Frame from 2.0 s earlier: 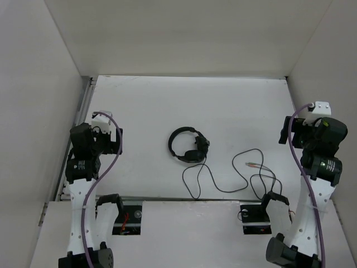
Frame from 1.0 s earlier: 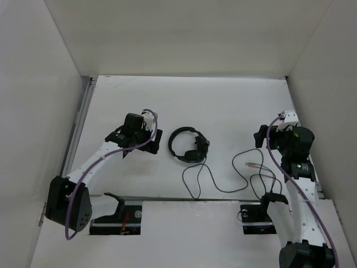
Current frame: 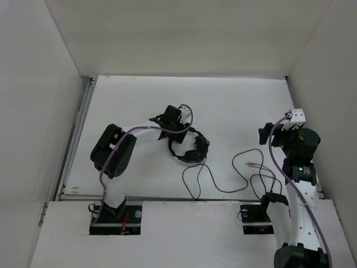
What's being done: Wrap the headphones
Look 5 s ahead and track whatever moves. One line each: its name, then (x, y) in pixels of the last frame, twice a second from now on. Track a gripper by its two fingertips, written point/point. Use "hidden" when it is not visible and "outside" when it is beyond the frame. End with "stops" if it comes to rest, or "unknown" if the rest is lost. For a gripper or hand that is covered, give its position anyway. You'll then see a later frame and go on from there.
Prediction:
black wired headphones: (190, 146) (194, 148) (195, 146) (188, 99) (169, 74) (165, 62) (157, 60) (158, 60) (156, 50) (145, 37) (154, 60)
robot's left gripper: (173, 134)/(182, 139) (181, 136)/(182, 137) (180, 131)/(181, 132) (167, 87)/(169, 88) (144, 65)/(147, 66) (139, 56)/(141, 56) (130, 56)/(132, 56) (132, 56)/(134, 56) (133, 49)/(135, 48) (115, 35)/(117, 34) (127, 60)/(129, 60)
robot's right gripper: (259, 128)/(280, 126) (261, 126)/(281, 124) (253, 126)/(273, 122) (222, 116)/(238, 104) (185, 118)/(197, 102) (182, 108)/(196, 93) (173, 117)/(187, 96) (177, 115)/(190, 97) (180, 117)/(194, 100) (185, 120)/(186, 119) (196, 100)/(196, 100)

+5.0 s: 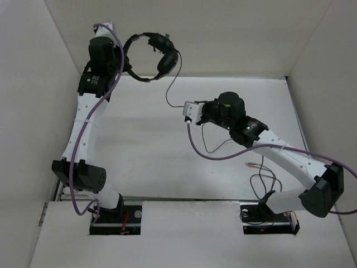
black wired headphones: (152, 57) (176, 91) (195, 114) (204, 114) (207, 101) (214, 113) (213, 105) (208, 80) (211, 54) (196, 37) (175, 24)
robot's left gripper: (125, 58)/(127, 58) (153, 85)/(155, 85) (173, 96)/(175, 97) (185, 98)/(187, 100) (187, 81)/(188, 82) (196, 94)/(198, 95) (194, 85)/(196, 87) (187, 68)/(189, 69) (185, 43)/(187, 43) (166, 31)/(168, 31) (142, 24)/(144, 24)
robot's right gripper: (194, 102)/(194, 102) (210, 61)/(210, 61) (234, 54)/(234, 54) (228, 64)/(228, 64) (221, 79)/(221, 79) (218, 68)/(218, 68) (216, 80)/(216, 80) (213, 78)/(213, 77) (189, 92)/(190, 91) (184, 105)/(184, 103) (180, 116)/(181, 115)

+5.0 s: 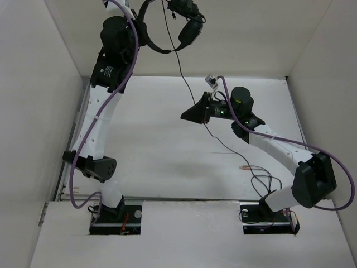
black wired headphones: (174, 23) (167, 32) (177, 79) (193, 97) (201, 106) (205, 93) (210, 70) (201, 41) (186, 31) (177, 36) (180, 81)
robot's left gripper: (142, 24)/(144, 24) (130, 31)/(133, 30) (157, 73)/(159, 74) (168, 80)/(170, 81) (180, 88)/(182, 89) (185, 74)/(187, 75) (185, 55)/(187, 55) (168, 32)/(171, 32) (152, 27)/(154, 27) (138, 25)/(141, 24) (156, 67)/(158, 67)
robot's right gripper: (180, 116)/(181, 115) (177, 120)/(177, 120) (199, 82)/(199, 82) (217, 61)/(217, 61) (220, 63)/(220, 63) (216, 78)/(218, 76) (193, 105)/(195, 104) (186, 117)/(187, 117) (179, 128)/(179, 128) (172, 127)/(172, 127) (192, 96)/(192, 96)

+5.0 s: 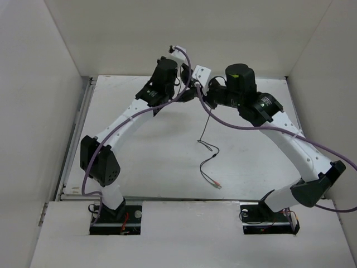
black wired headphones: (180, 83) (188, 92) (199, 104) (205, 106) (209, 79) (210, 49) (192, 24) (178, 17) (170, 50) (180, 78) (197, 94)
robot's left gripper: (157, 69)/(159, 70) (162, 76)/(164, 77) (178, 86)/(180, 87) (185, 84)/(187, 86) (185, 58)/(187, 59) (180, 33)/(182, 34) (156, 15)/(159, 15) (139, 11)/(142, 11) (140, 42)/(142, 42) (156, 64)/(158, 65) (176, 77)/(178, 78)
robot's right gripper: (194, 94)/(194, 94) (223, 61)/(223, 61) (226, 56)/(226, 56) (230, 62)/(231, 61) (208, 79)/(211, 77) (191, 112)/(193, 112) (179, 124)/(180, 123) (171, 134)/(171, 134) (177, 110)/(177, 110) (215, 69)/(215, 69) (237, 50)/(237, 50)

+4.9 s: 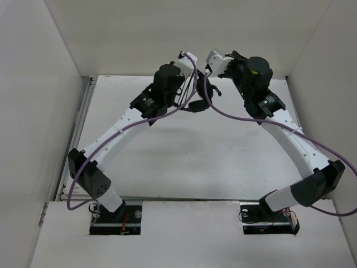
black wired headphones: (193, 92) (211, 99) (221, 102) (234, 85) (236, 61) (225, 35) (210, 22) (195, 18) (186, 35) stops
robot's left gripper: (170, 74)/(171, 75) (188, 79)/(190, 81) (199, 84)/(200, 85) (210, 56)/(213, 57) (207, 35)/(210, 36) (189, 16)/(192, 17) (169, 6)/(172, 7) (157, 7)/(160, 7) (155, 29)/(157, 29) (161, 28)/(164, 29) (151, 24)/(154, 24)
robot's right gripper: (234, 51)/(234, 51) (243, 52)/(243, 52) (243, 60)/(244, 59) (216, 84)/(220, 83) (201, 100)/(203, 100) (198, 110)/(200, 109) (192, 116)/(193, 116) (181, 112)/(181, 112) (190, 91)/(190, 91) (195, 105)/(195, 105) (199, 103)/(199, 103)

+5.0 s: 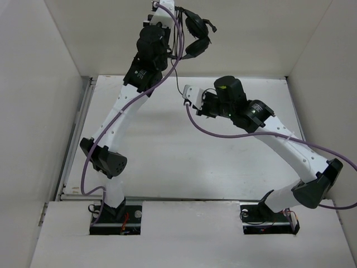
black wired headphones: (186, 33) (190, 57) (194, 81) (203, 96) (209, 107) (207, 120) (204, 117) (198, 109) (196, 108) (198, 114) (197, 117)
robot's left gripper: (154, 25)/(156, 25) (150, 33)/(152, 33) (165, 64)/(167, 65) (180, 80)/(182, 82) (187, 88)/(189, 89) (189, 98)/(191, 100) (186, 94)/(188, 96) (179, 91)/(181, 93) (175, 95)/(177, 95) (178, 107)/(180, 107) (178, 114)/(180, 114)
robot's right gripper: (198, 103)/(198, 103) (203, 88)/(203, 88) (216, 63)/(216, 63) (227, 61)/(227, 61) (222, 69)/(222, 69) (224, 78)/(226, 74) (225, 94)/(228, 89) (228, 100)/(231, 96) (232, 104)/(235, 101) (236, 107)/(239, 105) (244, 107)/(247, 105)

